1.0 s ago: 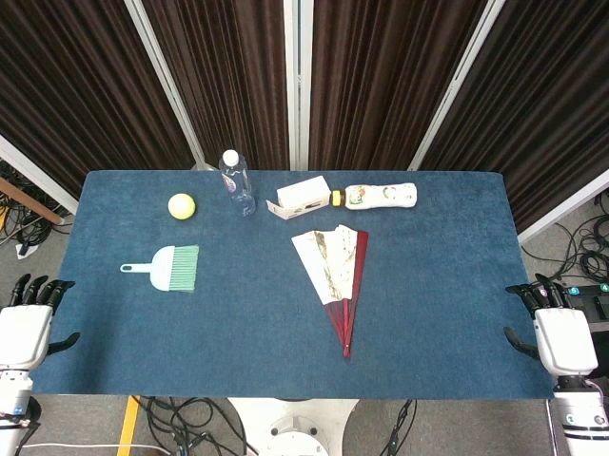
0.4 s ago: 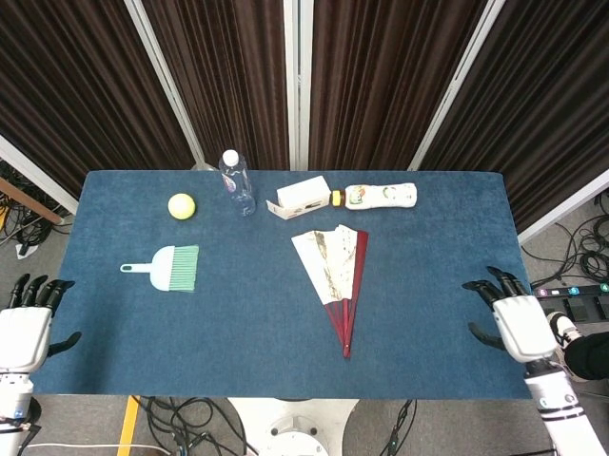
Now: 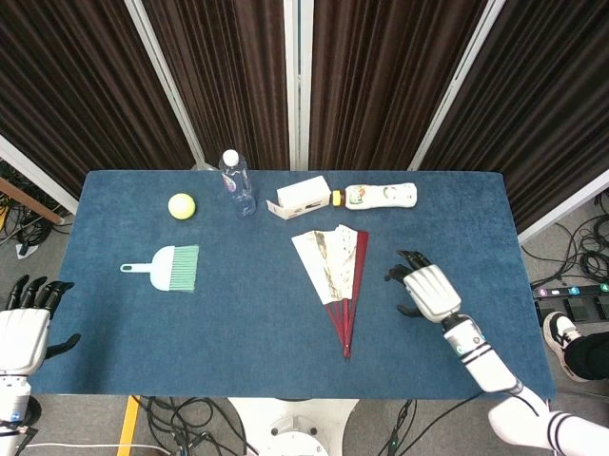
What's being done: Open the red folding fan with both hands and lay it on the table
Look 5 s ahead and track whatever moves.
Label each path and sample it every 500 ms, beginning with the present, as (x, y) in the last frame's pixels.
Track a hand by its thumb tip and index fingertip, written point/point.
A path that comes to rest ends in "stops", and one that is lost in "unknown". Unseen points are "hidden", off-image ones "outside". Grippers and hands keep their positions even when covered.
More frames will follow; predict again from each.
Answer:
red folding fan with painted paper: (335, 274) (335, 274) (326, 272) (313, 269) (305, 263) (276, 255) (258, 254) (247, 250) (264, 245) (295, 241) (304, 260)
left robot hand: (80, 335)/(73, 284) (79, 337)/(72, 286) (79, 337)/(71, 286) (98, 323)/(94, 271) (157, 304)/(158, 251) (217, 283)/(215, 233) (231, 275)/(236, 227) (221, 265)/(229, 240) (207, 267)/(207, 250) (188, 273)/(187, 254) (201, 278)/(207, 267)
right robot hand: (398, 307)/(385, 278) (359, 294)/(348, 271) (346, 293)/(335, 276) (330, 285)/(318, 272) (317, 269)/(304, 258) (288, 260)/(276, 246) (271, 256)/(258, 243) (267, 256)/(255, 241) (300, 262)/(287, 249) (348, 283)/(334, 270) (362, 298)/(347, 285)

